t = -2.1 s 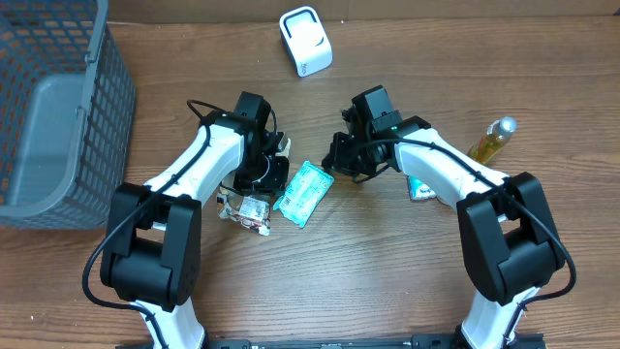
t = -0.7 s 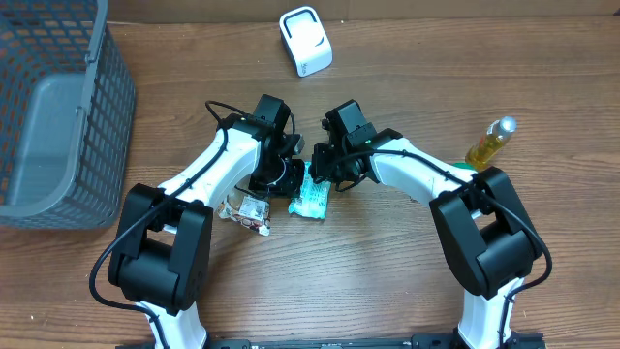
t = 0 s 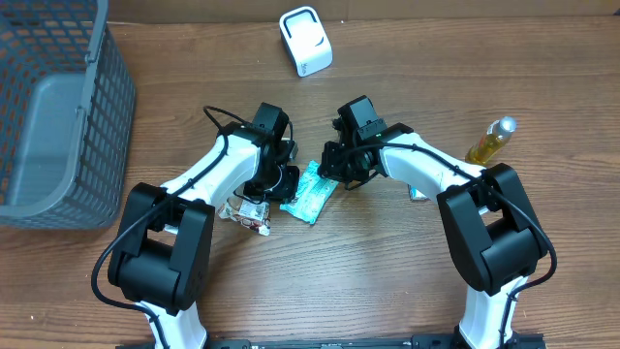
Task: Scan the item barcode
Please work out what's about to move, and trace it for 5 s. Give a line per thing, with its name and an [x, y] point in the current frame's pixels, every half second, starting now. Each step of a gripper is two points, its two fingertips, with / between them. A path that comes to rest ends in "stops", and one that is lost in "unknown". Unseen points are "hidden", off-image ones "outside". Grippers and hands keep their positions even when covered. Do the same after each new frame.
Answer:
robot's left gripper: [287, 199]/[287, 199] [293, 183]/[293, 183] [293, 182]/[293, 182] [293, 182]/[293, 182] [293, 181]/[293, 181] [297, 183]/[298, 183] [295, 186]/[295, 186] [295, 166]/[297, 166] [299, 180]/[300, 180] [304, 180]/[304, 180] [299, 182]/[300, 182]
robot's right gripper: [325, 174]/[325, 174] [333, 177]/[333, 177] [321, 193]/[321, 193] [316, 198]/[318, 198] [317, 199]/[318, 199] [313, 199]/[313, 199] [322, 223]/[322, 223] [328, 202]/[347, 208] [326, 201]/[344, 209] [318, 195]/[333, 204] [316, 195]/[333, 204]

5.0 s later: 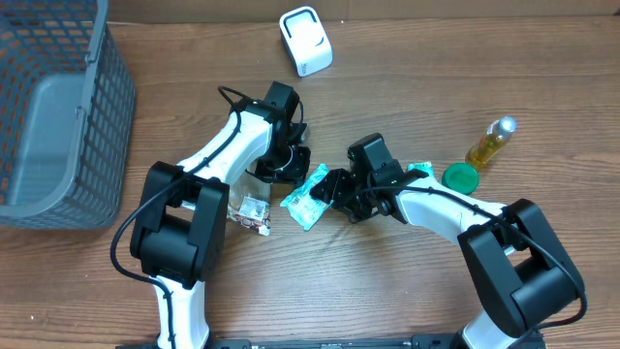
robot's left gripper: [299, 182]/[300, 182] [301, 186]/[303, 187] [303, 187]/[303, 187] [302, 185]/[303, 185] [303, 184]/[303, 184] [303, 183]/[304, 183] [300, 173]/[300, 174] [237, 148]/[241, 148] [222, 182]/[224, 182] [227, 196]/[227, 196] [220, 171]/[242, 168]
robot's right gripper: [316, 195]/[333, 204] [317, 196]/[333, 204] [317, 192]/[329, 199] [310, 190]/[319, 194] stops

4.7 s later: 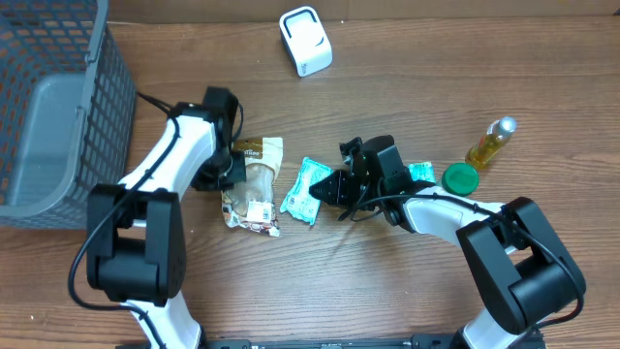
teal wipes packet: [307, 191] [307, 192] [308, 192] [308, 193] [308, 193] [308, 193] [308, 193] [317, 191] [326, 188] [331, 186] [332, 186]
beige and brown snack pouch: [253, 186] [254, 187] [252, 198] [251, 206] stops
robot's left gripper: [226, 188]/[226, 188] [224, 174]/[246, 171] [228, 198]/[247, 197] [226, 204]/[245, 202] [220, 181]/[221, 181] [214, 194]/[216, 194] [225, 206]/[226, 206] [226, 211]/[226, 211] [210, 171]/[213, 170] [166, 165]/[212, 154] [166, 165]/[212, 154]
robot's right gripper: [316, 191]/[316, 191] [316, 192]/[316, 192] [316, 192]/[317, 192] [316, 192]/[317, 192] [316, 193]/[317, 193] [316, 193]/[317, 193] [316, 193]/[317, 193] [316, 193]/[317, 193] [341, 188]/[341, 188] stops

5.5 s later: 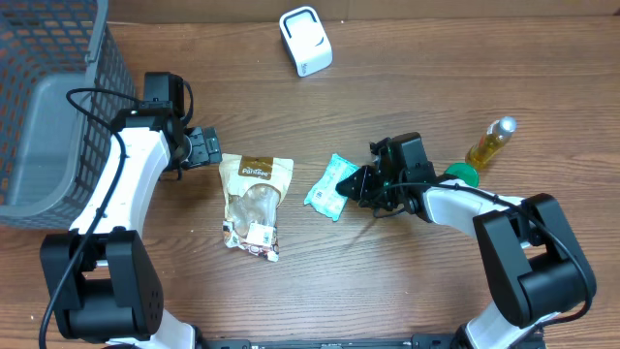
teal wipes packet: [332, 187] [331, 160] [349, 91] hidden hidden hidden [312, 10] [308, 11] [294, 21] [286, 33] [290, 22]
robot's right gripper: [342, 189]/[347, 191] [336, 177]/[336, 177] [363, 92]/[363, 92] [349, 47]/[349, 47] [331, 31]/[331, 31] [325, 15]/[325, 15] [322, 16]/[322, 16] [320, 22]/[320, 22] [309, 38]/[309, 38] [299, 53]/[299, 53] [310, 47]/[310, 47]

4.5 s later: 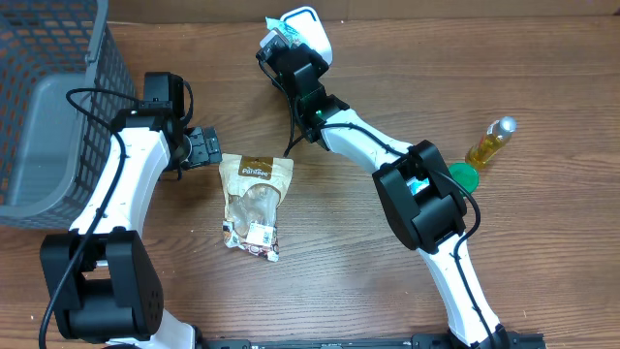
teal wipes packet: [286, 34] [291, 21] [348, 132] [359, 159] [367, 180] [367, 180] [367, 180] [367, 180] [369, 180] [376, 180] [385, 180]
robot's right gripper: [299, 53]/[299, 53] [313, 48]/[313, 48] [354, 131]/[354, 131] [364, 172]/[365, 172] [354, 166]/[388, 164] [308, 163]/[351, 165] [283, 168]/[326, 169] [308, 174]/[324, 174] [333, 175]/[344, 176] [358, 179]/[369, 181] [366, 178]/[383, 181]

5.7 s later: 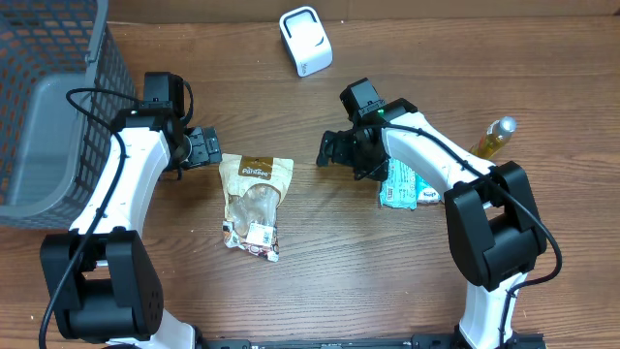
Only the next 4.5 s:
robot's left gripper: [166, 165]/[212, 154] [166, 165]/[212, 154] [166, 165]/[212, 154] [166, 165]/[212, 154] [166, 165]/[212, 154] [166, 165]/[212, 154] [166, 165]/[212, 154] [166, 165]/[212, 154] [160, 162]/[206, 153] [190, 168]/[233, 158]
robot's right gripper: [324, 164]/[363, 174] [322, 162]/[362, 172] [320, 162]/[359, 175] [320, 162]/[359, 175] [320, 162]/[359, 175] [320, 162]/[359, 175] [314, 158]/[352, 172] [329, 168]/[329, 168] [318, 165]/[319, 166] [306, 168]/[318, 169]

